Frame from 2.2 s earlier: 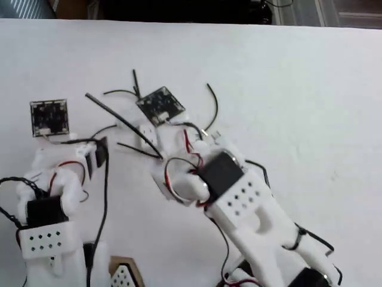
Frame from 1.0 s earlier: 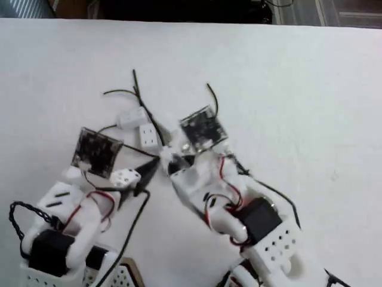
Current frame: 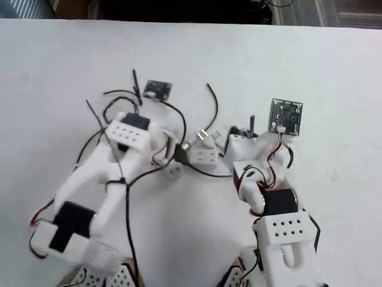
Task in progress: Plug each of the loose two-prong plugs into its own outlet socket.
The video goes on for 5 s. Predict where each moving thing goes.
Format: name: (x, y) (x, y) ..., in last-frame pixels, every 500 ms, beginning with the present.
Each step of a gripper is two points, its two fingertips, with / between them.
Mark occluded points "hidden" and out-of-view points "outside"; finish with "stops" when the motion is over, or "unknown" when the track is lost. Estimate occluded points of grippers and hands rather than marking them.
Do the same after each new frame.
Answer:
white two-prong plug with black cord: (246, 140) (246, 141) (246, 141) (236, 145) (227, 149) (217, 153) (207, 158) (162, 177) (143, 173) (139, 169) (139, 168)
white outlet socket with black cord: (172, 164) (153, 167) (142, 156) (140, 158) (138, 161) (135, 163) (141, 167) stops
white outlet socket with black cord: (204, 157) (197, 152) stops
white outlet socket with black cord: (165, 127) (172, 124) (175, 120) stops
left gripper: (184, 163)/(165, 157) (166, 165)/(146, 156) (153, 155)/(135, 147) (142, 158)/(128, 151) (130, 161)/(121, 154) (119, 164)/(113, 158) (123, 164)/(117, 159) (96, 163)/(91, 159) (94, 160)/(88, 157) stops
right gripper: (234, 130)/(246, 132) (234, 132)/(246, 133) (234, 132)/(246, 133) (225, 138)/(237, 138) (216, 144)/(228, 144) (207, 150)/(219, 149) (197, 155)/(208, 154) (152, 175)/(161, 170) (134, 174)/(142, 166) stops

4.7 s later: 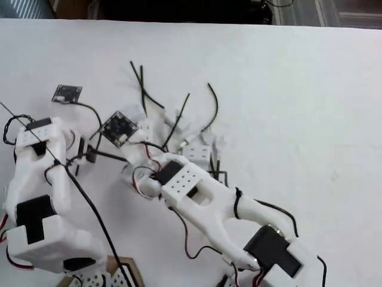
white two-prong plug with black cord: (137, 167) (141, 169) (141, 169) (157, 163) (162, 157) (161, 157) (163, 164) (167, 176) (170, 188) (170, 190) (165, 193)
white outlet socket with black cord: (141, 167) (141, 167) (141, 167) (159, 166) (169, 165) (169, 164) (168, 165) (167, 167) (165, 168) (163, 171) (159, 177)
right gripper: (131, 172)/(139, 164) (135, 173)/(143, 166) (136, 174)/(143, 166) (155, 168)/(160, 159) (161, 164)/(165, 153) (159, 164)/(163, 152) (158, 165)/(165, 154) (157, 167)/(167, 157) (156, 169)/(170, 160) (153, 172)/(170, 163) (149, 177)/(168, 168)

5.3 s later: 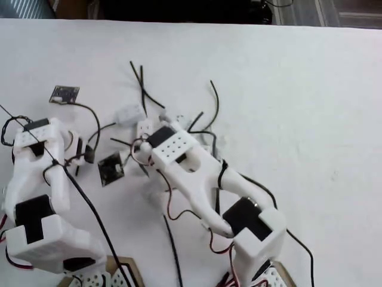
white two-prong plug with black cord: (159, 200) (170, 164) (192, 125) (224, 85) (239, 76) (234, 84) hidden (233, 84) stops
white outlet socket with black cord: (157, 182) hidden hidden hidden (254, 81) (249, 89) stops
right gripper: (150, 178)/(168, 170) (173, 153)/(184, 139) (203, 123)/(212, 110) (233, 92)/(246, 84) (247, 85)/(263, 81) (233, 103)/(255, 100) (198, 120)/(217, 115) (184, 127)/(201, 123) (182, 133)/(198, 129) (184, 138)/(195, 132) (185, 135)/(195, 130)

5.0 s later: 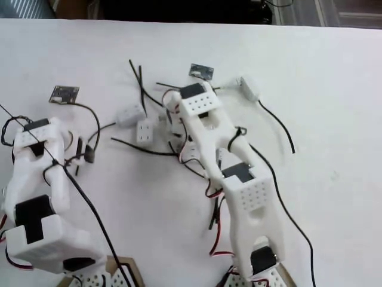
white two-prong plug with black cord: (190, 135) hidden (249, 169) (247, 175) (247, 177) (248, 175) (247, 164) (213, 170) (193, 175) (182, 180) (175, 182)
left gripper: (93, 161)/(87, 158) (93, 161)/(87, 158) (93, 161)/(87, 158) (93, 161)/(87, 158) (93, 161)/(87, 158) (93, 162)/(87, 159) (99, 165)/(94, 161) (121, 162)/(118, 157) (141, 164)/(139, 159) (158, 169)/(157, 164) (168, 172)/(165, 167)
right gripper: (185, 135)/(195, 130) (208, 130)/(218, 127) (235, 160)/(246, 158) (239, 172)/(251, 170) (239, 175)/(251, 172) (241, 178)/(252, 175) (239, 170)/(250, 166) (206, 174)/(216, 169) (186, 177)/(195, 172) (174, 180)/(182, 174) (167, 181)/(175, 176)

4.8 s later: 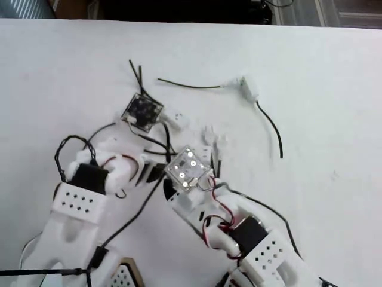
white two-prong plug with black cord: (175, 182) (180, 178) (194, 168) (221, 152) (221, 153) (221, 153) (229, 149) (240, 145) (240, 145) (221, 153) (173, 169)
white outlet socket with black cord: (144, 132) (144, 132) (144, 132) (144, 132) (144, 132) (143, 125) (143, 132) (145, 142) (155, 175) (150, 178) (149, 178)
left gripper: (169, 172)/(167, 167) (165, 168)/(162, 165) (159, 161)/(156, 158) (152, 148)/(146, 142) (155, 137)/(136, 131) (152, 130)/(134, 123) (151, 137)/(134, 128) (152, 148)/(136, 138) (164, 182)/(148, 168) (150, 175)/(138, 165) (115, 172)/(111, 169)
right gripper: (167, 181)/(175, 176) (170, 177)/(179, 172) (181, 167)/(192, 164) (207, 148)/(223, 147) (207, 148)/(223, 147) (207, 148)/(223, 147) (217, 142)/(232, 143) (230, 135)/(244, 138) (230, 135)/(244, 138) (208, 149)/(224, 148) (162, 171)/(172, 166)

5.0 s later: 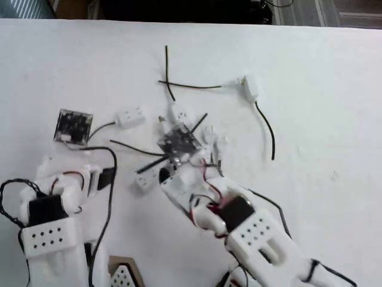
white two-prong plug with black cord: (173, 169) (161, 170) (150, 172) (144, 173) (146, 174) (161, 172) (170, 173) (170, 175) (163, 177) (147, 187) (133, 200)
white outlet socket with black cord: (149, 178) (149, 178) (149, 178) (149, 179) (150, 181) (161, 180) (169, 180) (169, 181) (166, 181) (157, 181) (149, 181)
left gripper: (115, 172)/(111, 169) (112, 175)/(107, 171) (108, 177)/(104, 174) (107, 179)/(102, 175) stops
right gripper: (162, 171)/(172, 166) (152, 173)/(162, 167) (142, 175)/(151, 168) (137, 177)/(146, 170) (141, 179)/(149, 171) (157, 178)/(163, 168) (167, 179)/(172, 168) (165, 181)/(171, 170) (158, 183)/(169, 172) (152, 184)/(164, 173) (152, 185)/(158, 171)

